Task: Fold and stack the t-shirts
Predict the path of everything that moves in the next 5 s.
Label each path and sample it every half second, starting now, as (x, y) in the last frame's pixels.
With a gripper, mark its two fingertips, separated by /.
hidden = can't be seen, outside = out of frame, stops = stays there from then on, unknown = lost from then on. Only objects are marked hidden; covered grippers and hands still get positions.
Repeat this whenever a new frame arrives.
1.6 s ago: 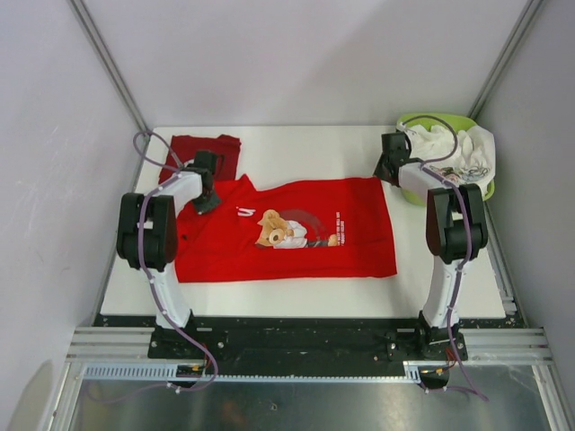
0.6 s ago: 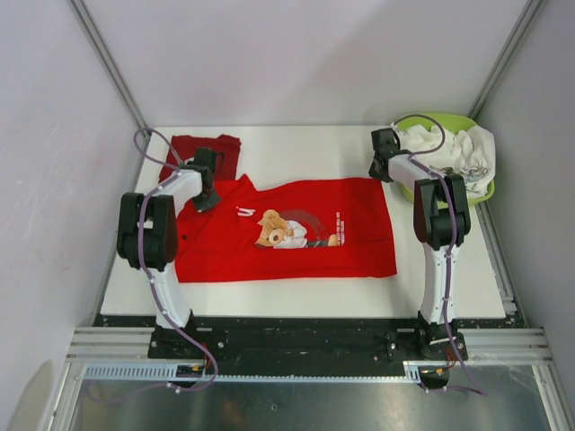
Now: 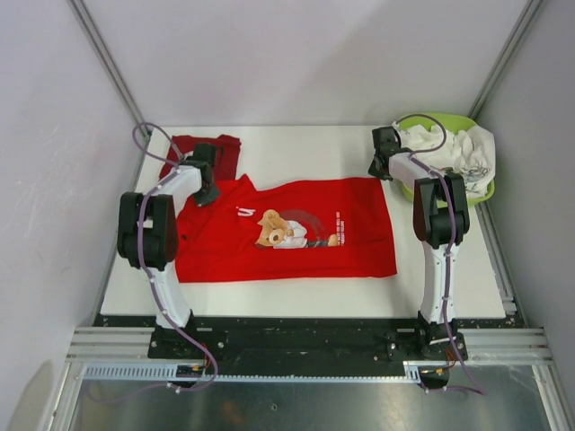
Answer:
bright red t-shirt with teddy bear print: (287, 231) (287, 230) (287, 230) (287, 230) (286, 235) (286, 239) stops
robot's left gripper: (208, 205)/(208, 205) (207, 170)/(207, 170) (206, 160)/(206, 160) (205, 177)/(205, 177) (199, 200)/(199, 200) (196, 210)/(196, 210) (195, 219)/(195, 219) (193, 222)/(193, 222) (194, 233)/(194, 233) (196, 240)/(196, 240) (196, 240)/(196, 240)
robot's right gripper: (379, 176)/(379, 176) (382, 175)/(382, 175) (391, 173)/(391, 173) (392, 181)/(392, 181) (393, 194)/(393, 194) (395, 210)/(395, 210) (396, 212)/(396, 212) (397, 217)/(397, 217) (397, 223)/(397, 223) stops

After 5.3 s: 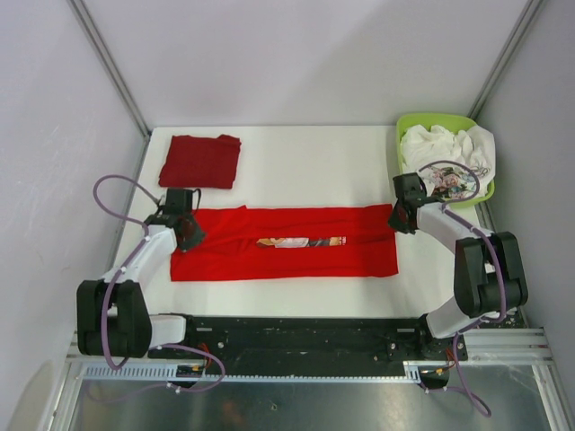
robot's left gripper: (196, 243)/(196, 243) (197, 245)/(197, 245) (197, 245)/(197, 245) (197, 245)/(197, 245) (197, 246)/(197, 246) (197, 246)/(197, 246) (197, 246)/(197, 246) (198, 247)/(198, 247) (196, 244)/(207, 236) (198, 220)/(204, 217) (193, 224)/(201, 219)
robot's right gripper: (396, 228)/(396, 228) (392, 227)/(401, 231) (391, 231)/(394, 233) (393, 230)/(397, 232) (394, 232)/(398, 234) (396, 233)/(396, 233) (399, 235)/(399, 235) (398, 241)/(400, 242) (386, 222)/(393, 225) (311, 210)/(317, 211) (270, 214)/(275, 214)

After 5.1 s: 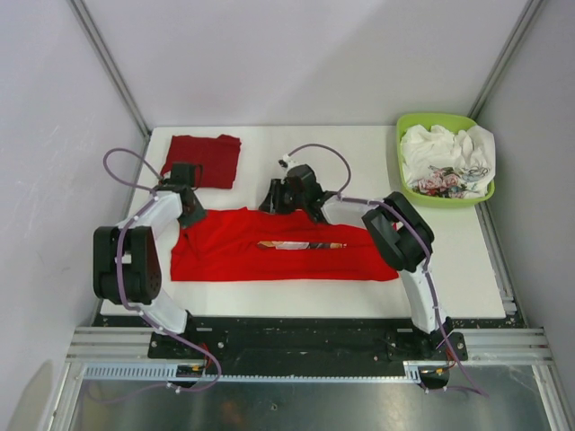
robot's left gripper: (192, 225)/(199, 221) (189, 224)/(195, 221) (190, 223)/(196, 220) (193, 224)/(198, 221) (197, 222)/(197, 222) (194, 216)/(194, 216) (193, 229)/(193, 229) (194, 246)/(194, 246) (196, 255)/(196, 255) (194, 258)/(194, 258) (194, 264)/(194, 264)
robot's right gripper: (260, 209)/(265, 210) (241, 209)/(247, 209) (242, 209)/(248, 209) (244, 211)/(247, 211) (246, 212)/(246, 212) (251, 213)/(251, 213) (252, 220)/(252, 220) (255, 242)/(255, 242) (256, 250)/(256, 250) (253, 253)/(253, 253) (249, 263)/(249, 263)

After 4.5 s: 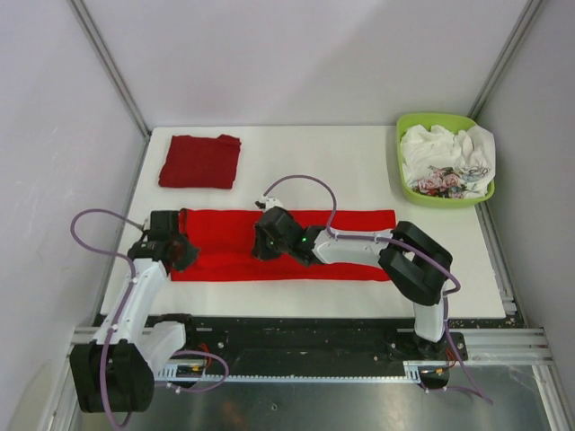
robot's left gripper: (194, 259)/(194, 259) (194, 264)/(194, 264) (196, 266)/(196, 266) (195, 251)/(195, 251) (185, 251)/(200, 242) (232, 221)/(241, 218) (268, 237)/(273, 235) (273, 244)/(277, 243) stops
robot's right gripper: (253, 253)/(253, 253) (250, 263)/(250, 263) (258, 261)/(258, 261) (258, 242)/(258, 242) (263, 238)/(273, 237) (322, 218)/(331, 219) (351, 225)/(359, 227) (360, 232)/(368, 235) (379, 240)/(386, 243) (391, 241)/(400, 244) (396, 244)/(396, 244)

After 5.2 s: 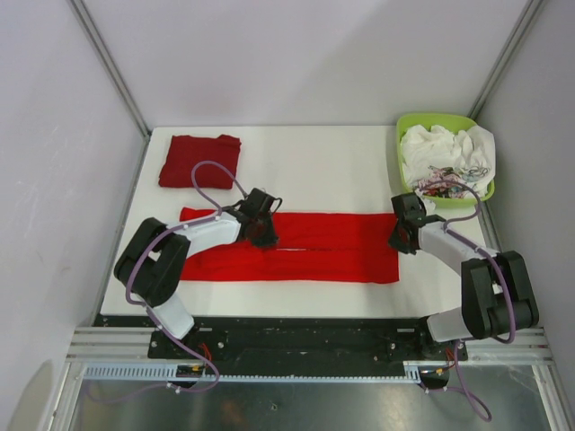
bright red t-shirt with teddy bear print: (287, 247) (287, 247) (287, 247) (287, 247) (287, 247) (287, 247) (291, 249) (325, 254) (339, 246) (346, 234) (330, 215)
robot's left gripper: (274, 245)/(277, 244) (266, 236)/(277, 232) (218, 268)/(228, 252) (217, 258)/(223, 240) (214, 251)/(220, 232) (216, 262)/(223, 245) (219, 258)/(230, 243) (252, 238)/(267, 229) (283, 212)/(298, 209) (279, 184)/(293, 184) (263, 166)/(281, 166)
robot's right gripper: (397, 248)/(397, 248) (394, 241)/(405, 247) (355, 230)/(367, 232) (348, 229)/(360, 230) (347, 232)/(359, 232) (349, 235)/(361, 236) (356, 238)/(367, 241) (376, 255)/(388, 261) (375, 252)/(387, 259) (368, 235)/(382, 241) (361, 237)/(376, 241)

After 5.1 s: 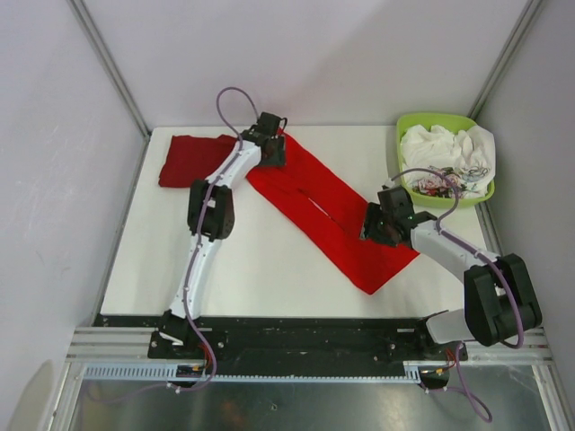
bright red t-shirt with teddy bear print: (328, 213) (328, 213) (326, 213) (324, 214) (316, 219) (307, 224) stops
robot's left gripper: (262, 167)/(280, 166) (274, 173)/(291, 168) (274, 171)/(290, 165) (278, 173)/(295, 168) (287, 172)/(302, 170) (289, 172)/(305, 172) (287, 175)/(303, 175) (261, 167)/(277, 161) (256, 173)/(266, 168) (249, 174)/(258, 169) (251, 169)/(255, 166)
robot's right gripper: (360, 236)/(376, 240) (369, 237)/(386, 240) (359, 245)/(378, 247) (352, 254)/(372, 256) (321, 263)/(340, 266) (296, 272)/(316, 277) (320, 275)/(342, 278) (322, 225)/(342, 228) (312, 176)/(328, 179) (309, 167)/(323, 170) (317, 168)/(320, 168)

